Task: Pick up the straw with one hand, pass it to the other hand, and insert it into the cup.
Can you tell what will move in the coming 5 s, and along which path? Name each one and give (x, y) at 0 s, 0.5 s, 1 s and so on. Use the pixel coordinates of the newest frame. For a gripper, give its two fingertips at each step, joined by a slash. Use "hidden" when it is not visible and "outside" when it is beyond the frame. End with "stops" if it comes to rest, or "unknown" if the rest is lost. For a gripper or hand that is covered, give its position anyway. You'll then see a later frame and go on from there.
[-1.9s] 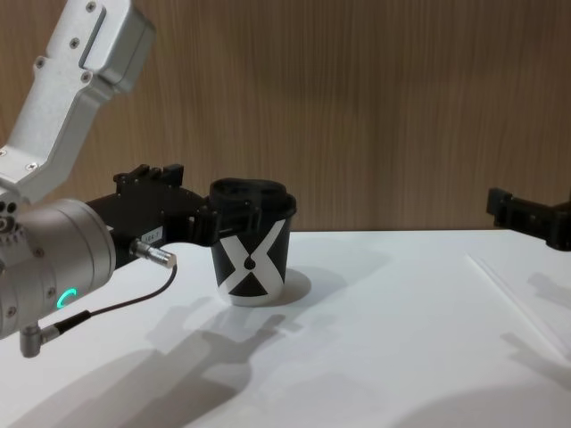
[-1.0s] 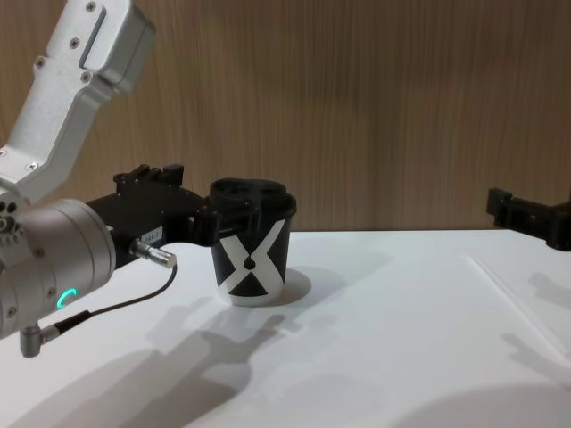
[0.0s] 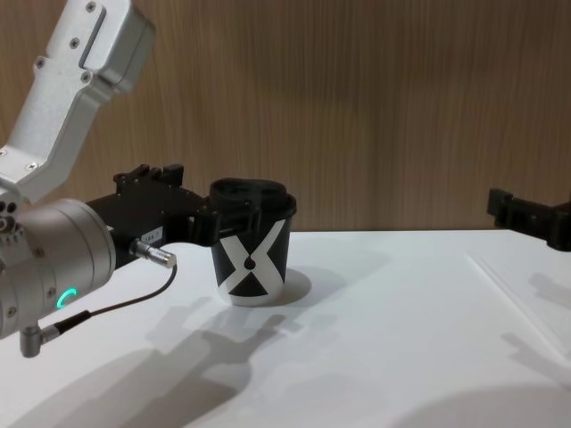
white straw: (519, 307) (519, 307) (519, 307) (519, 307) (519, 307) (519, 307) (518, 308) (518, 308) (517, 309) (512, 300) (520, 246)
right gripper: (494, 202)/(569, 198) (494, 227)/(569, 223) (502, 255)/(569, 251) (504, 280)/(569, 277) (498, 293)/(569, 291) (499, 301)/(568, 301) (509, 308)/(559, 307) (519, 315)/(551, 312) (527, 320)/(546, 317) (534, 314)/(547, 311) (544, 265)/(556, 262)

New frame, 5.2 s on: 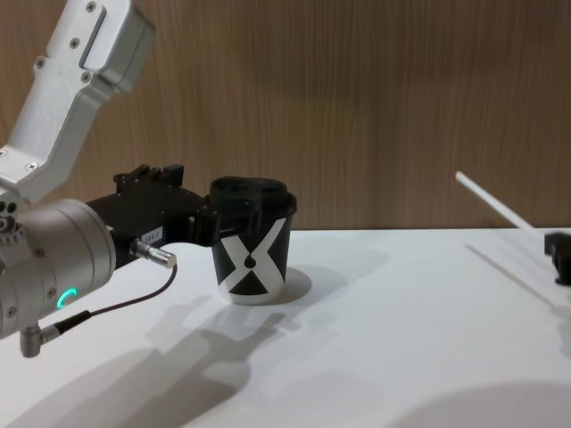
white straw: (523, 225) (500, 145) (461, 85) (445, 53) (429, 21) (432, 6) (433, 2) (431, 0) hidden hidden hidden
left gripper: (257, 217)/(178, 175) (257, 217)/(178, 175) (257, 217)/(178, 175) (257, 217)/(178, 175) (257, 217)/(178, 175) (255, 209)/(178, 170) (257, 143)/(180, 130) (258, 55)/(188, 68) outside outside outside
right gripper: (549, 245)/(559, 243) (526, 166)/(537, 163) (491, 107)/(501, 103) (457, 58)/(467, 56) (423, 10)/(433, 9) outside outside outside outside outside outside

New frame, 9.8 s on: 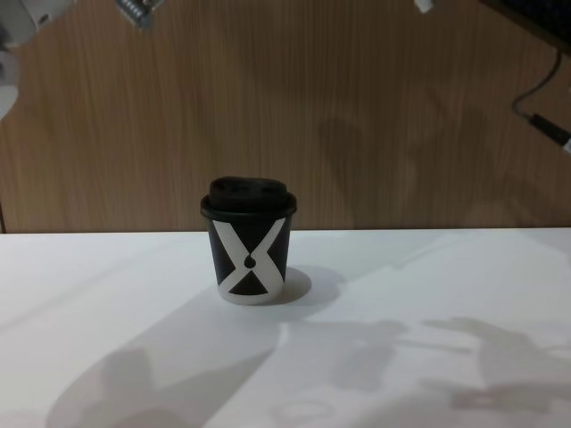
white straw: (422, 2) (367, 4) (310, 9) (282, 33) (266, 52) (260, 62) (262, 65) (266, 69) (268, 82) (270, 94) (273, 110)
left gripper: outside outside outside outside (272, 0)/(259, 0) (269, 5)/(255, 5) (270, 8)/(256, 8) (274, 12)/(261, 12) (276, 25)/(262, 25) (278, 37)/(265, 37) (290, 50)/(260, 50)

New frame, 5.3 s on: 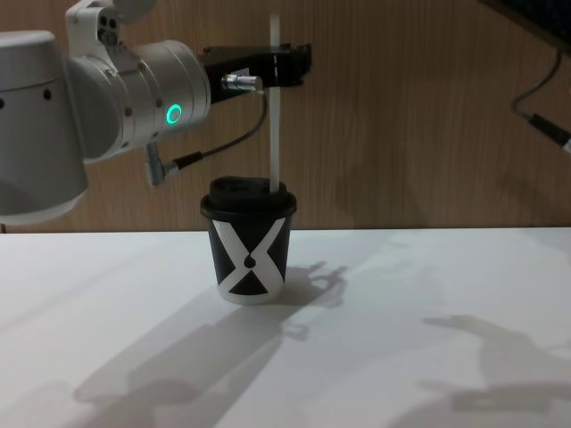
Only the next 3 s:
white straw: (275, 122) (275, 143) (276, 164) stops
left gripper: (306, 59)/(250, 61) (300, 49)/(234, 51) (295, 39)/(218, 40) (277, 39)/(209, 42) (265, 47)/(191, 51) (254, 58)/(167, 65) (252, 59)/(155, 68)
right gripper: outside outside outside outside (369, 0)/(401, 0) (359, 10)/(394, 21) (367, 26)/(401, 42)

